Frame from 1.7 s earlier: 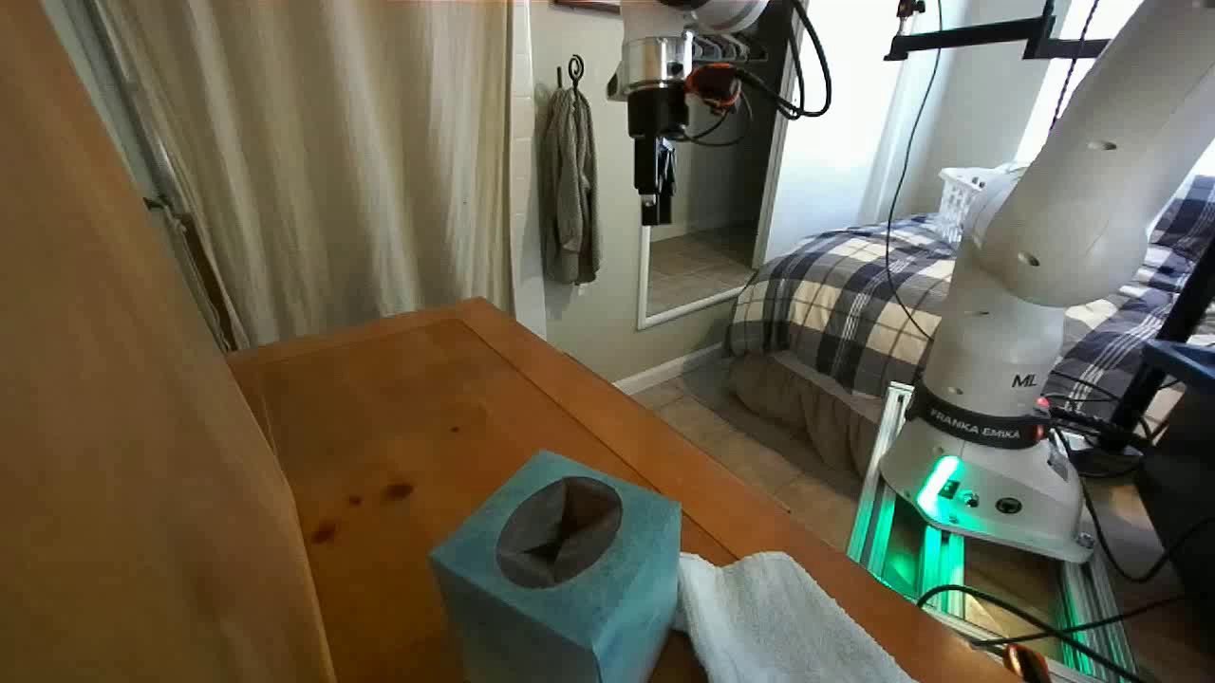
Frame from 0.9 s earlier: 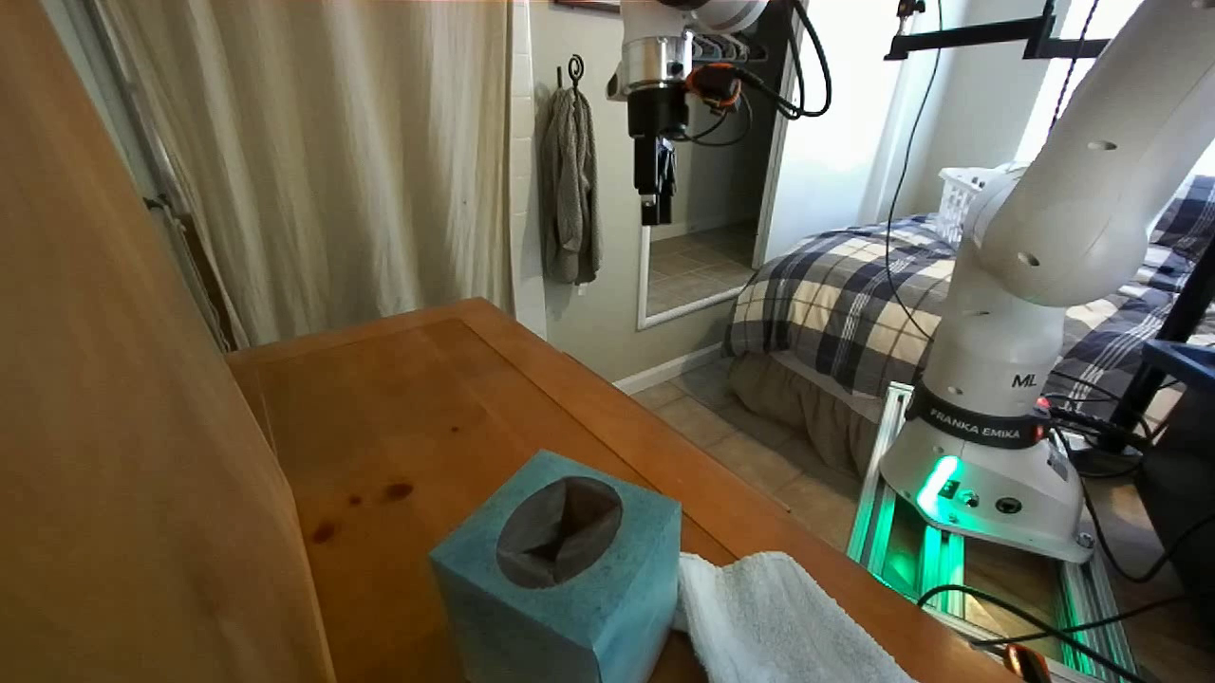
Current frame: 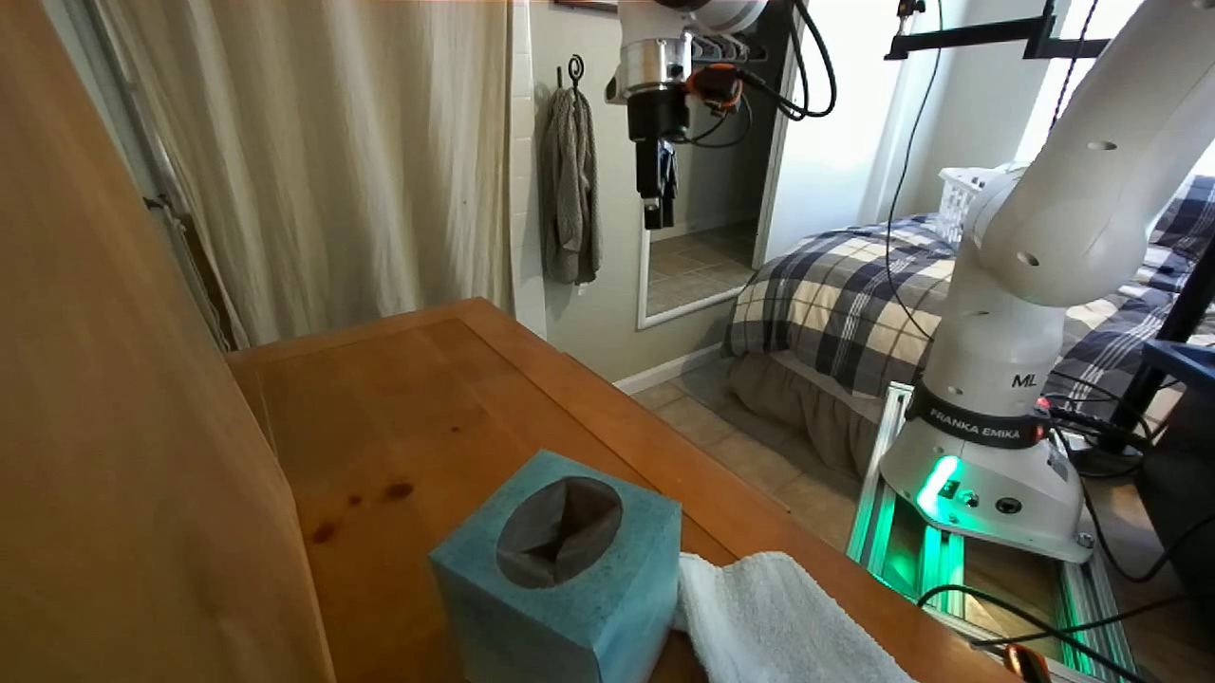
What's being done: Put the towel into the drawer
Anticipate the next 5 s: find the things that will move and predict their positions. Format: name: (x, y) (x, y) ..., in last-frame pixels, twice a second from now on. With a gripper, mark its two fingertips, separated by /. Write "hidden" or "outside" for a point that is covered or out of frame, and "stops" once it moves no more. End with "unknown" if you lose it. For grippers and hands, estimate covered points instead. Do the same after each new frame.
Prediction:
gripper: (667, 226)/(655, 229) (720, 237)/(719, 240) (779, 225)/(806, 216) (789, 227)/(823, 217) (809, 263)/(841, 260) (814, 335)/(831, 338) (841, 394)/(896, 403) (840, 398)/(896, 407) (794, 442)/(849, 453) (734, 499)/(773, 532) (722, 524)/(763, 563)

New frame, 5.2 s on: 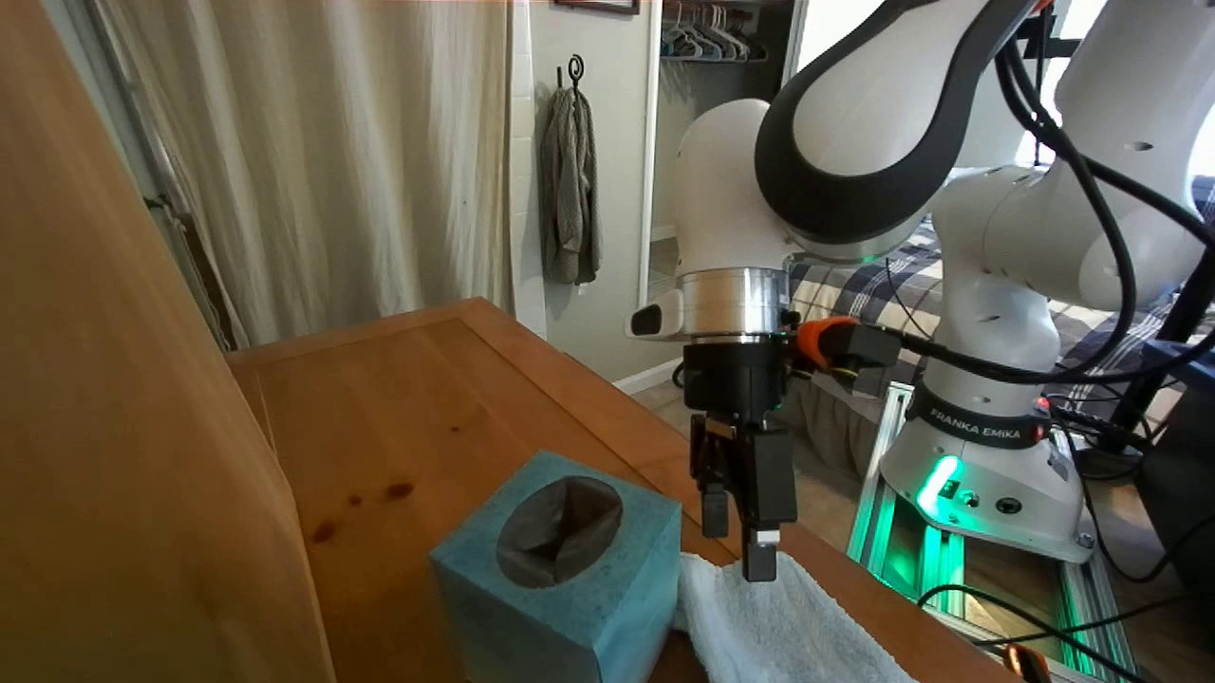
white towel: (782, 630) (782, 630) (782, 630) (779, 635) (768, 629) (758, 586) (694, 426) (680, 386) (670, 370) (646, 328) (622, 286)
gripper: (717, 534)/(758, 574) (701, 550)/(741, 595) (699, 563)/(740, 610) (720, 602)/(742, 626) (713, 590)/(715, 592) (688, 482)/(690, 484) (693, 297)/(694, 299) (690, 278)/(691, 281) (667, 267)/(668, 270) (580, 192)/(579, 194) (605, 193)/(604, 195)

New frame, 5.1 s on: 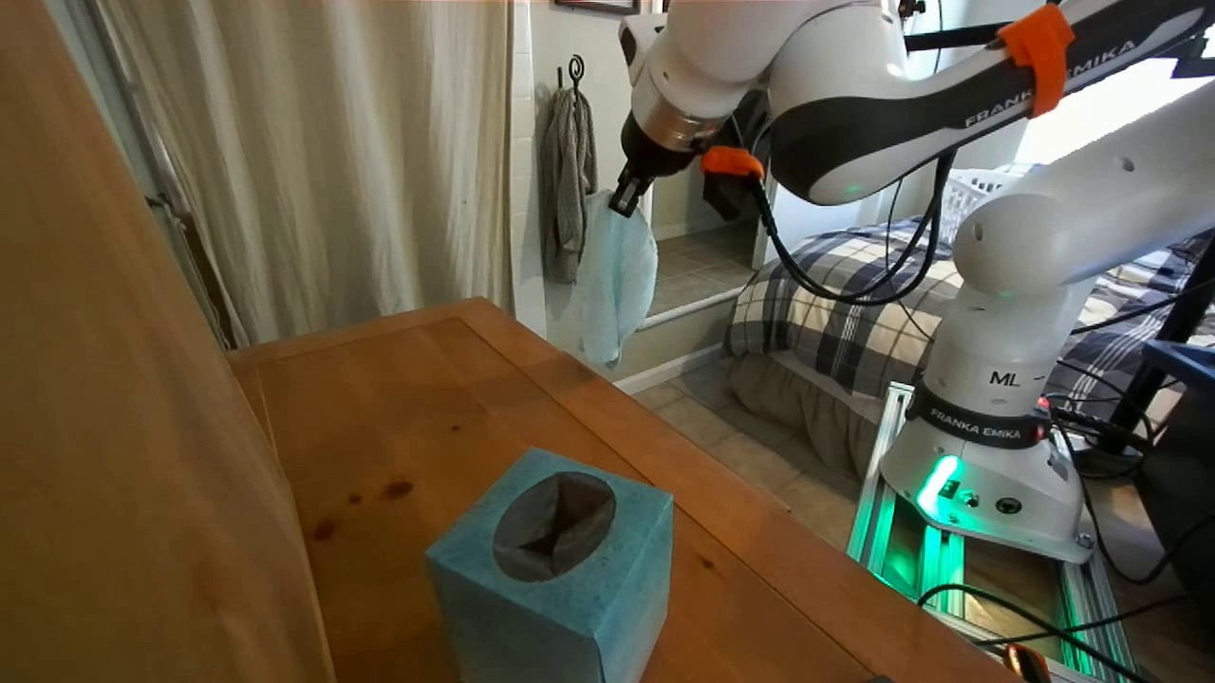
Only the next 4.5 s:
white towel: (615, 275) (622, 290) (629, 305) (637, 322) (648, 371) (657, 419) (657, 461) hidden hidden hidden
gripper: (617, 204)/(616, 205) (637, 233)/(636, 235) (636, 235)/(635, 236) (639, 251)/(638, 253) (648, 306)/(647, 308) (656, 366)/(655, 367) (656, 424)/(655, 425) (658, 442)/(652, 452) (645, 403)/(636, 427) (623, 314)/(618, 342)

